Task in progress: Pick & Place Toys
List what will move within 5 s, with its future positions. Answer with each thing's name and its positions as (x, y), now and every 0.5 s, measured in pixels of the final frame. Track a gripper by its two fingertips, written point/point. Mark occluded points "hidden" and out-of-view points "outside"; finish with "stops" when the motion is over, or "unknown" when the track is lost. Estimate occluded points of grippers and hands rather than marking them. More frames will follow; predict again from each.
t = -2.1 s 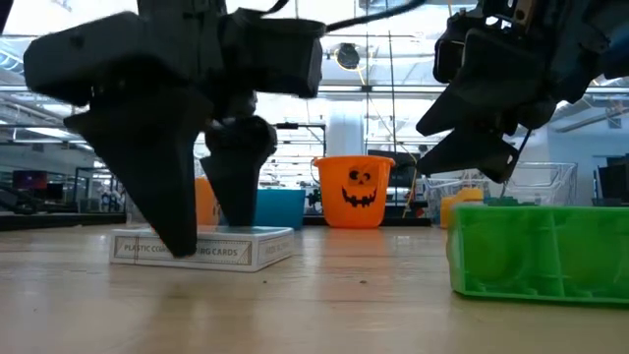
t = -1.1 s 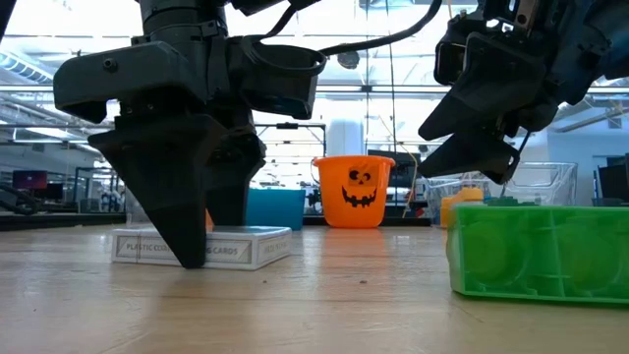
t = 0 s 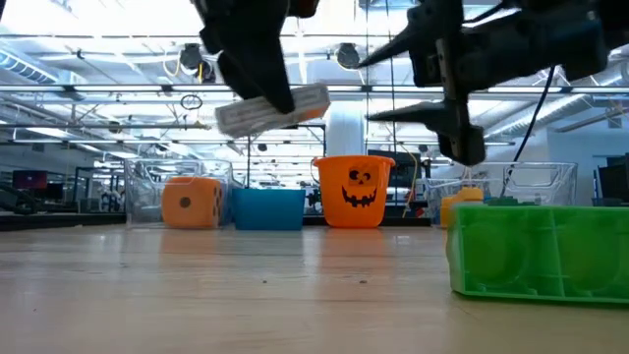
white playing card box: (272, 110) (305, 85) (321, 89) (325, 89) (323, 85) (326, 33) (327, 2) hidden hidden hidden hidden
robot's left gripper: (279, 124)/(287, 110) (308, 99)/(318, 80) (321, 105)/(335, 83) (323, 105)/(338, 83) (322, 100)/(337, 73) outside outside outside outside outside outside
robot's right gripper: (361, 78)/(373, 123) (350, 72)/(360, 115) (346, 54)/(354, 99) (348, 70)/(355, 101) (349, 79)/(352, 95) (347, 57)/(348, 72) outside outside outside outside outside

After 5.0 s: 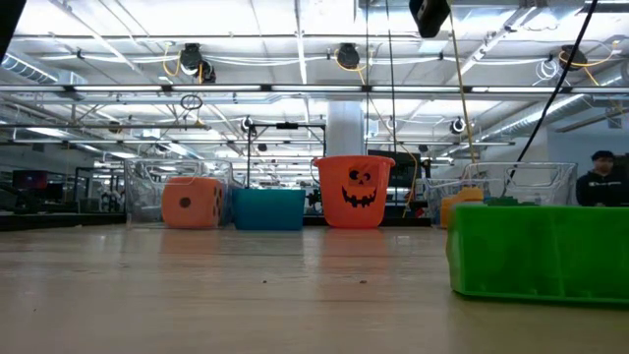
white playing card box: hidden hidden (284, 44) (277, 95) (269, 139) (269, 155) (269, 171) (275, 185) (270, 199) hidden hidden
robot's left gripper: outside outside (289, 29)/(290, 19) (281, 82)/(282, 78) (277, 124)/(277, 122) (279, 137)/(278, 135) (277, 155)/(277, 154) (281, 171)/(282, 170) (277, 186)/(278, 185) stops
robot's right gripper: outside outside outside (396, 12)/(398, 39) (394, 64)/(401, 86) (403, 95)/(413, 117) (405, 102)/(414, 122) stops

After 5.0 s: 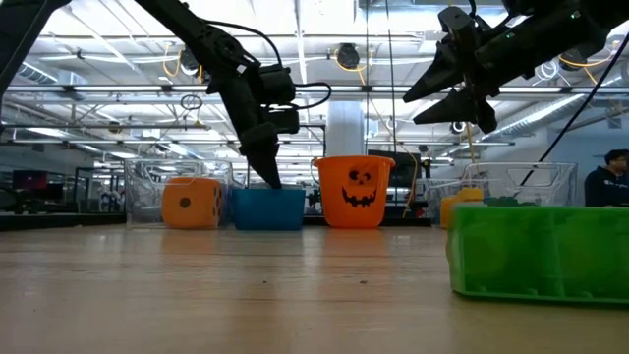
robot's left gripper: (281, 188)/(282, 187) (281, 188)/(281, 187) (281, 188)/(281, 187) (281, 187)/(282, 186) (281, 188)/(282, 186) (281, 188)/(282, 185) (283, 156)/(286, 151) (269, 19)/(272, 5) outside outside outside
robot's right gripper: (405, 103)/(415, 122) (405, 103)/(415, 122) (405, 103)/(415, 122) (405, 103)/(415, 122) (405, 103)/(415, 122) (405, 103)/(415, 122) (405, 103)/(415, 122) (397, 85)/(406, 106) (390, 48)/(396, 76) outside outside

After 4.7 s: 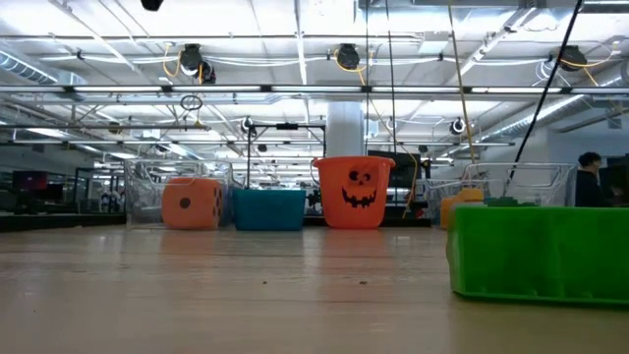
green toy building block: (552, 253) (552, 253) (552, 253) (552, 253) (552, 253) (550, 253) (508, 209) (415, 101) (341, 16) (349, 27) (361, 40)
robot's left gripper: outside outside outside outside outside outside outside outside outside (311, 24)/outside (337, 31)/(348, 1)
robot's right gripper: outside outside (556, 129)/(504, 157) (535, 169)/(489, 178) outside/(539, 265) (619, 306)/(540, 280) (561, 287)/(523, 275) (440, 190)/(427, 195) (343, 28)/(346, 34) (345, 45)/(348, 43) (367, 58)/(367, 56)

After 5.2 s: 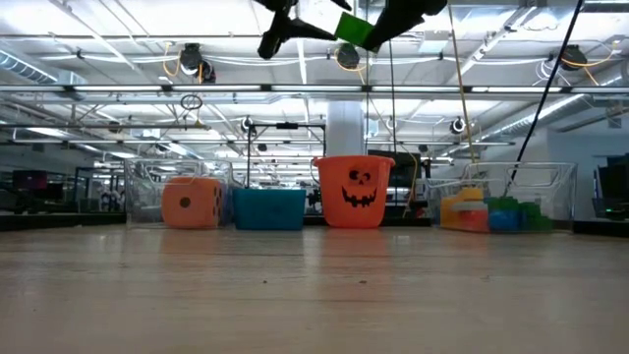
green toy building block: (365, 34) (358, 26) (359, 25) (359, 17) (360, 13) hidden hidden hidden hidden hidden hidden
robot's left gripper: (337, 32)/(350, 3) (349, 39)/(362, 9) (349, 36)/(362, 4) (352, 29)/(360, 5) (353, 18)/outside outside outside outside outside outside outside
robot's right gripper: (368, 52)/(369, 50) (361, 42)/(362, 40) (361, 42)/(362, 38) (359, 40)/(361, 36) (371, 5)/(372, 15) outside outside outside outside outside outside

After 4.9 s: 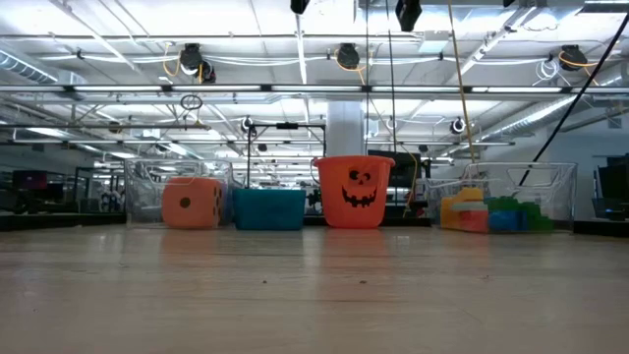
green toy building block: hidden hidden hidden hidden (487, 131) (503, 156) (519, 181) (531, 196) stops
robot's right gripper: outside outside outside (445, 54)/(450, 59) (475, 125)/(483, 125) (501, 162)/(511, 160) (508, 180)/(519, 180) (498, 180)/(518, 179) (460, 102)/(471, 108) (497, 14)/(502, 22) (519, 30)/(521, 34)

